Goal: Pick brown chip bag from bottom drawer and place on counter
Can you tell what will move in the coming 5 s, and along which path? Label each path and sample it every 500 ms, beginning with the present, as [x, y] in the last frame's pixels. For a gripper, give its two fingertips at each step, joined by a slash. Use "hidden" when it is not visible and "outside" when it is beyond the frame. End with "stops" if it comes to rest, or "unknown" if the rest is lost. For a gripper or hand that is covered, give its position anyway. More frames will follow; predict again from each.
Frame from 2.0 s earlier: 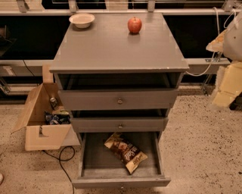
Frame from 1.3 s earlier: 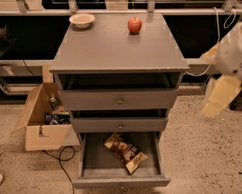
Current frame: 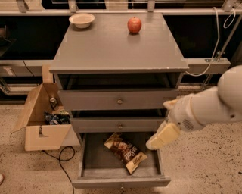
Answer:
robot gripper: [164, 104]/[148, 146] [147, 124]/[133, 161] [136, 134]/[122, 164] [136, 134]/[122, 165] [138, 135]/[127, 164] [140, 136]/[133, 164] [141, 138]/[134, 163] [144, 140]/[133, 161] [142, 142]/[129, 160] [138, 143]/[124, 159] [132, 144]/[121, 157]

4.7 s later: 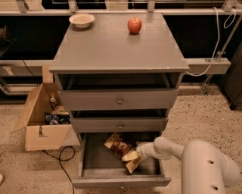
brown chip bag: [126, 152] [122, 153] [119, 156] [116, 154] [118, 153] [121, 152] [122, 154] [120, 145] [121, 133] [122, 125] [123, 115]
robot gripper: [136, 143]/[123, 159] [130, 145]/[120, 156] [124, 147]/[119, 152] [120, 148]/[118, 151] [123, 146]/[122, 149] [127, 145]/[127, 149] [128, 147]/[127, 150] [127, 137]/[127, 141] [129, 123]/[129, 127] [130, 114]/[130, 118] [132, 104]/[131, 108]

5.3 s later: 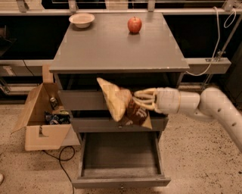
brown chip bag: [124, 106] [127, 83] [126, 61] [125, 53] [128, 44] [133, 35] [137, 33] [134, 36] [133, 38] [130, 40] [128, 41]
robot gripper: [133, 94]/[132, 98] [138, 69]/[136, 75] [138, 45]/[137, 53] [137, 34]/[137, 42] [138, 24]/[138, 32] [140, 15]/[141, 23] [140, 14]/[141, 21] [138, 18]/[138, 25] [135, 21]/[135, 27] [140, 15]/[137, 33] [156, 0]/[146, 45]

